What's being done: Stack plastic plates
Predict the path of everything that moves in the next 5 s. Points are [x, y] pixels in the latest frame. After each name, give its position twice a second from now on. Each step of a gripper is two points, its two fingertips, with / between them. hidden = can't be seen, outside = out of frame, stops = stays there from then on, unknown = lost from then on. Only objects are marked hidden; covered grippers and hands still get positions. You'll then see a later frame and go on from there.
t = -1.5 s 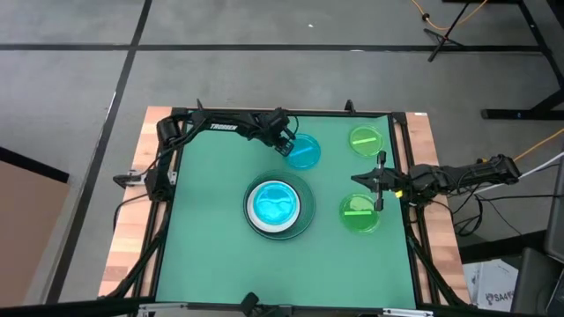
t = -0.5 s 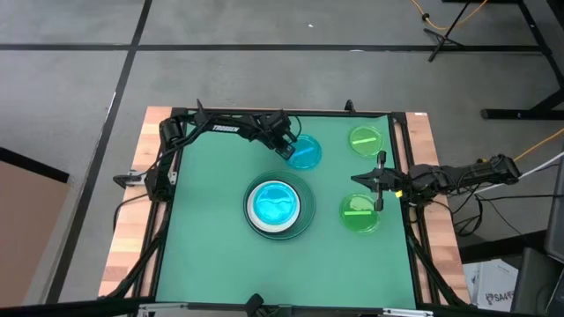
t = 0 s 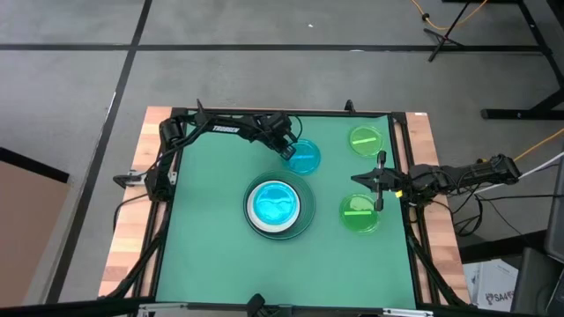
translucent blue plastic plate: [301, 157] [296, 162] [290, 167] [283, 183] [276, 206] stops
robot's left gripper: [286, 148]/[286, 148] [287, 140]/[288, 140] [284, 138]/[285, 138] [273, 171]/[273, 172] [271, 184]/[271, 184] [270, 183]/[271, 187] [281, 181]/[282, 187] [290, 218]/[289, 224] [288, 225]/[287, 231] stops
robot's right gripper: [352, 178]/[352, 178] [352, 178]/[352, 178] [352, 178]/[352, 178] [352, 179]/[352, 179] [352, 179]/[352, 179] [352, 179]/[352, 179] [350, 181]/[350, 181] [341, 187]/[341, 187] [352, 181]/[353, 179] [352, 195]/[352, 183] [352, 204]/[351, 193]

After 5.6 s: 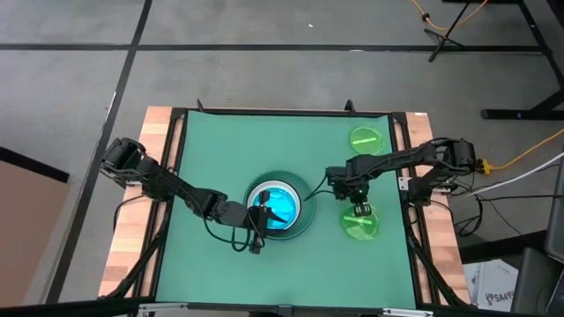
translucent green plastic plate: [360, 221] [345, 224] [307, 212] [280, 206] [274, 207] stops
robot's left gripper: [288, 223]/[287, 229] [282, 223]/[282, 229] [272, 216]/[272, 222] [272, 209]/[273, 215] stops
robot's right gripper: [355, 202]/[355, 202] [343, 203]/[343, 203] [313, 192]/[313, 192] [288, 188]/[288, 188] [283, 189]/[283, 189] [285, 188]/[285, 184] [320, 159]/[321, 151] [347, 141]/[350, 135] [347, 149]/[351, 143] stops

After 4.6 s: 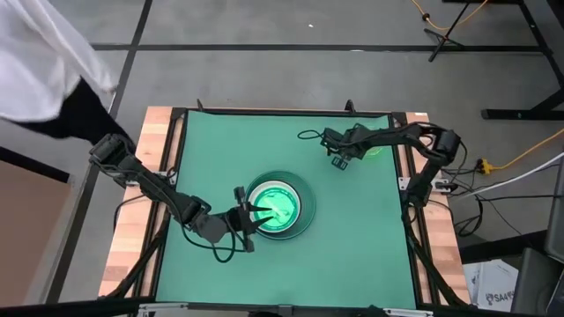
translucent green plastic plate: [366, 141] [360, 139] [355, 138] [334, 148] [298, 187] [283, 203] [278, 205] stops
robot's left gripper: [273, 210]/[274, 216] [272, 210]/[274, 216] [272, 209]/[274, 216] [272, 209]/[274, 216] [272, 209]/[274, 216] [274, 210]/[275, 216] [274, 209]/[275, 216] [274, 210]/[275, 216] [274, 210]/[275, 216] [282, 207]/[282, 213] [274, 186]/[274, 192]
robot's right gripper: [347, 148]/[351, 143] [349, 145]/[350, 144] [346, 147]/[346, 147] [332, 160]/[332, 160] [309, 202]/[309, 202] [295, 220]/[295, 220] [290, 224]/[290, 224] [291, 222]/[289, 219] [303, 216]/[300, 207] [333, 203]/[332, 198] [346, 193]/[346, 190]

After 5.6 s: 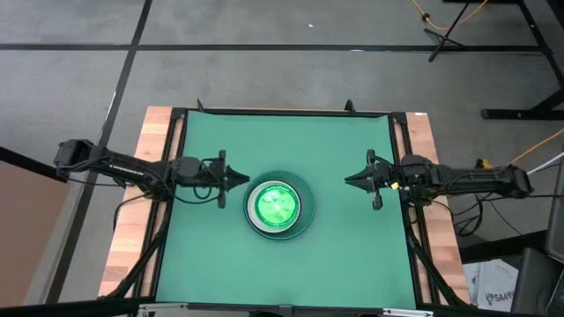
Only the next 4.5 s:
robot's left gripper: [251, 179]/[251, 180] [233, 174]/[233, 174] [223, 169]/[223, 169] stops

